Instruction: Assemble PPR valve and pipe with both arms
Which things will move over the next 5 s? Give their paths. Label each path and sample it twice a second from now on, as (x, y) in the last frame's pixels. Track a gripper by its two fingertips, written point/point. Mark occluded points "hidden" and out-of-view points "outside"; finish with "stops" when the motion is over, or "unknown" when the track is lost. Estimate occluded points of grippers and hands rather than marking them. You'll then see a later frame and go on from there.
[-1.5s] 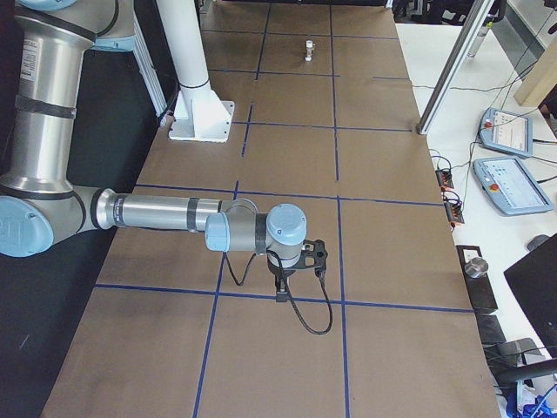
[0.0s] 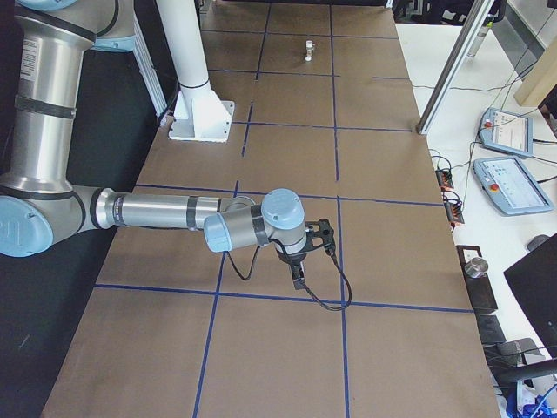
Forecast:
white PPR valve: (309, 50) (309, 50) (309, 50) (309, 50) (309, 50) (309, 50) (310, 50) (310, 50) (310, 59) (308, 80) (307, 100)
robot's left gripper: outside/(320, 2) (324, 9)/(321, 18) (316, 26)/(314, 34) (310, 36)/(309, 44) (310, 38)/(309, 47) (309, 40)/(308, 49) (308, 44)/(308, 48) (309, 44)/(308, 47) (313, 46)/(313, 49) (308, 70)/(309, 74) (305, 99)/(306, 104)

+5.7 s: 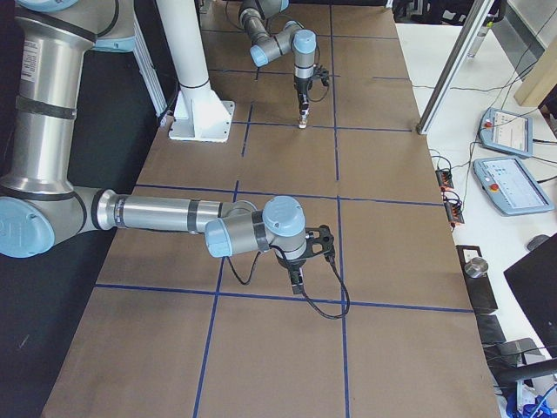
robot's left gripper: (301, 110)/(302, 115) (300, 111)/(301, 116) (299, 106)/(302, 116) (301, 90)/(302, 101) (318, 51)/(313, 61) (326, 5)/(320, 13) outside outside stops
robot's right gripper: (293, 257)/(299, 287) (293, 257)/(299, 287) (293, 257)/(299, 287) (294, 257)/(299, 287) (298, 254)/(304, 283) (308, 245)/(314, 274) (318, 219)/(321, 246) (310, 207)/(311, 231) (301, 215)/(301, 237) (295, 223)/(295, 244) (296, 224)/(295, 244)

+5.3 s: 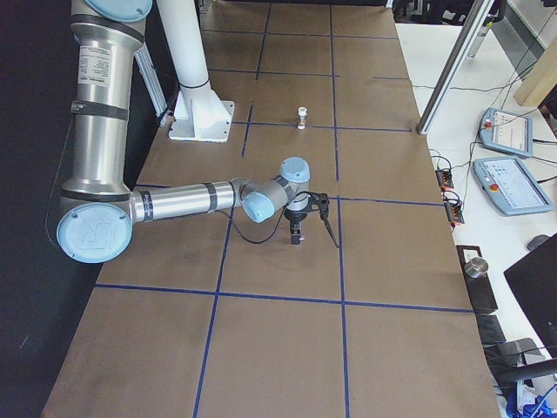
small metal pipe fitting: (298, 238) (298, 238) (304, 221) (310, 205) (317, 181) (323, 140) (311, 119) (304, 108) stops
robot's right gripper: (296, 223)/(296, 243) (296, 224)/(296, 243) (295, 233)/(295, 240) (296, 225)/(297, 232) (316, 176)/(315, 182) (323, 126)/(320, 131) (309, 107)/(305, 112) (301, 97)/(297, 102) (306, 96)/(302, 100) (304, 101)/(300, 104) (303, 101)/(299, 104)

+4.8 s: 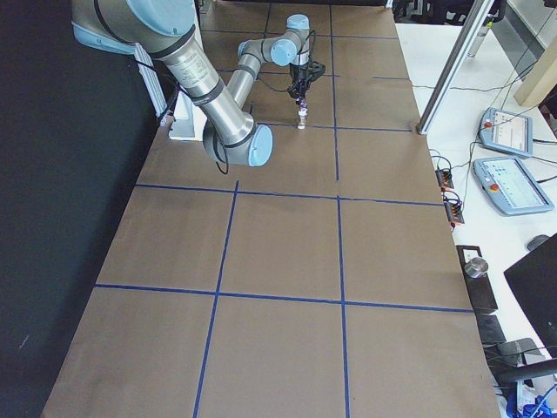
robot's right gripper: (302, 101)/(299, 105) (303, 100)/(299, 103) (304, 102)/(300, 105) (303, 104)/(300, 107) (302, 105)/(298, 108) (306, 100)/(297, 109) (323, 103)/(316, 115) (348, 142)/(349, 157) (342, 199)/(349, 220) (307, 247)/(314, 274) (281, 264)/(284, 293)

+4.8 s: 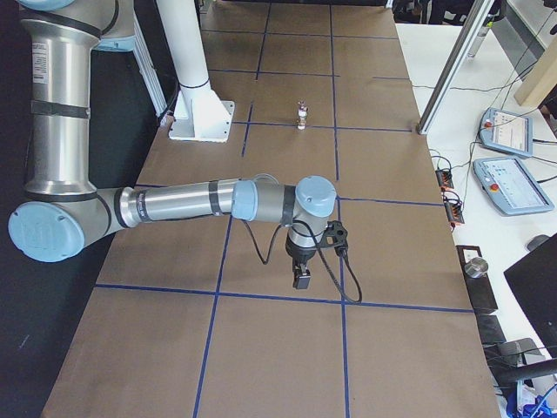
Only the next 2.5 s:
robot's right gripper: (284, 260)/(288, 290) (281, 266)/(283, 296) (285, 265)/(287, 295) (284, 265)/(286, 295) (281, 269)/(283, 299) (281, 270)/(282, 300)

